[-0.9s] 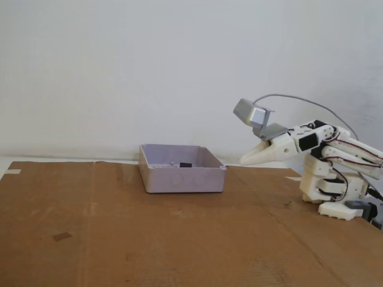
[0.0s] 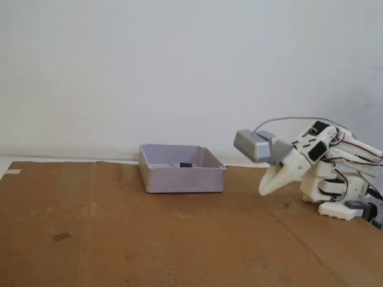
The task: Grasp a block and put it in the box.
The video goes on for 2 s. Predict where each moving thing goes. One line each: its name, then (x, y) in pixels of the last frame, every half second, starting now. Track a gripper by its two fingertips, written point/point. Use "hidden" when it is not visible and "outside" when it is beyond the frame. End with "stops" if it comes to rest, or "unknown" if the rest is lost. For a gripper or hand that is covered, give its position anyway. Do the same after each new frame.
gripper: (255, 188)/(255, 188) (271, 202)/(271, 202) stops

